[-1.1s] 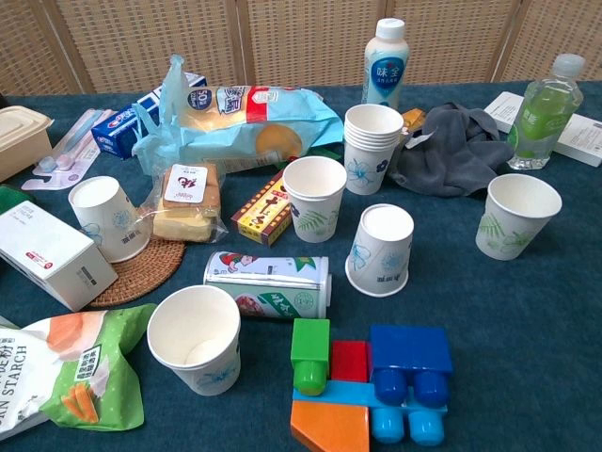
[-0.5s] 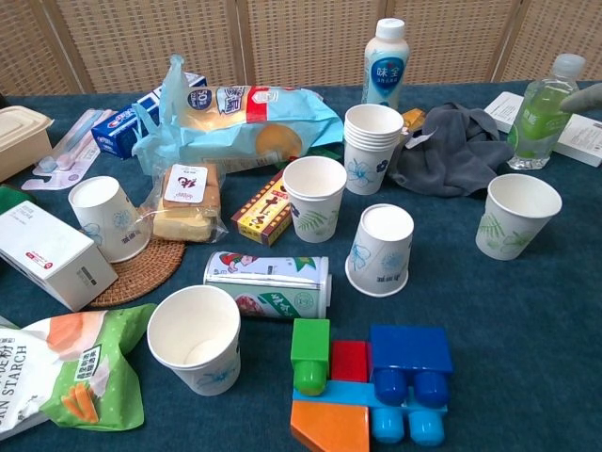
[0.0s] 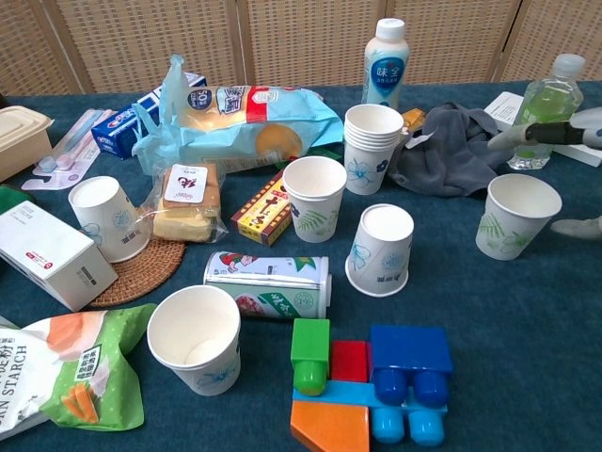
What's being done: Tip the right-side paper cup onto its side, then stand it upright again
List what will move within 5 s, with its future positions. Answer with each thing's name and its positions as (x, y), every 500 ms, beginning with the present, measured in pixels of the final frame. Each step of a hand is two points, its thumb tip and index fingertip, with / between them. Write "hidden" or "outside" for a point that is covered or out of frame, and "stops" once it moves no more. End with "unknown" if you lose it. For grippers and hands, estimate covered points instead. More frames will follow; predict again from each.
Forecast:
white paper cup with green leaf print: (516, 216) (516, 216) (517, 215) (516, 211) (500, 189) (501, 180) (517, 193) (554, 211) (550, 208) (541, 200) (536, 196)
five-fingered robot hand: (551, 227)/(488, 144) (528, 228)/(471, 153) (521, 221)/(474, 163) (514, 207)/(481, 181) (510, 171)/(478, 150) (522, 157)/(490, 140) (545, 179)/(513, 154) (587, 175)/(552, 125) (597, 203)/(548, 138) (588, 220)/(532, 151) (578, 234)/(521, 168)

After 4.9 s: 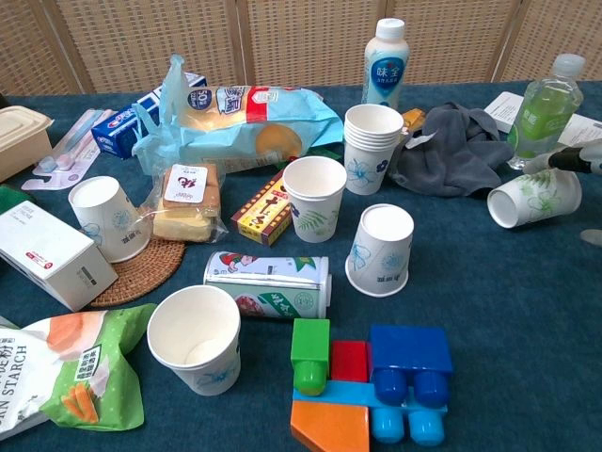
white paper cup with green leaf print: (536, 196) (536, 196) (536, 196) (536, 197) (535, 198) (531, 191) (513, 196) (498, 192) (499, 199) (512, 211) (515, 214)
five-fingered robot hand: (580, 235)/(523, 169) (570, 227)/(512, 161) (537, 227)/(482, 167) (538, 224)/(492, 183) (533, 222)/(500, 194) (527, 214)/(496, 185) (507, 199)/(479, 169) (499, 178)/(473, 152) (505, 180)/(479, 156) (529, 179)/(493, 148) (564, 142)/(518, 101)

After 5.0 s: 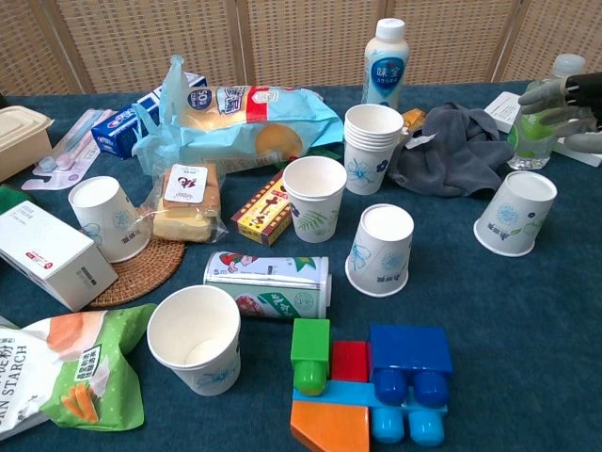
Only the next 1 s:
five-fingered robot hand: (564, 142)/(518, 101) (600, 89)/(583, 45) outside

